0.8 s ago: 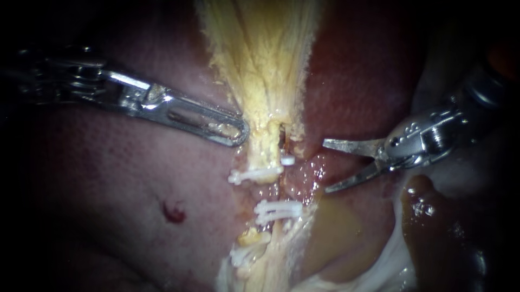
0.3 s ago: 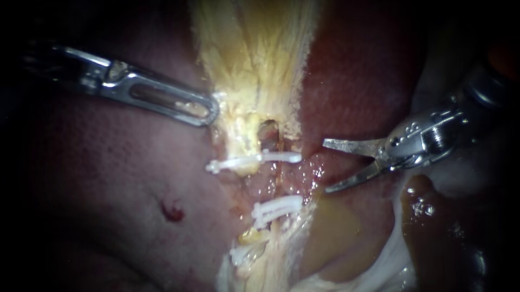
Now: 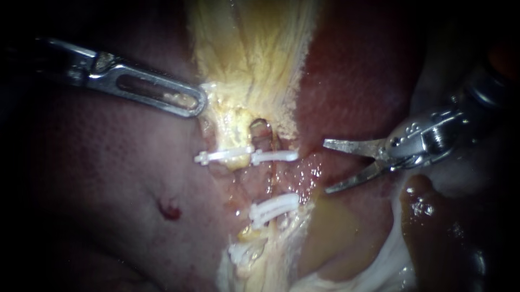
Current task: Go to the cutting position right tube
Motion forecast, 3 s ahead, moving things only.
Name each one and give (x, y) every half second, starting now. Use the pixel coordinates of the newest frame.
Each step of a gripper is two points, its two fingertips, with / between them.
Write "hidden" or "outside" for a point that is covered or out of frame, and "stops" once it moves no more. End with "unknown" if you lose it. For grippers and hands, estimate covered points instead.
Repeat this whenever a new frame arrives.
right gripper: (323, 143)/(325, 191) (298, 158)/(297, 202) (275, 166)/(270, 205) (257, 168)/(255, 206) (245, 172)/(247, 211) (233, 179)/(238, 218) (226, 183)/(233, 222)

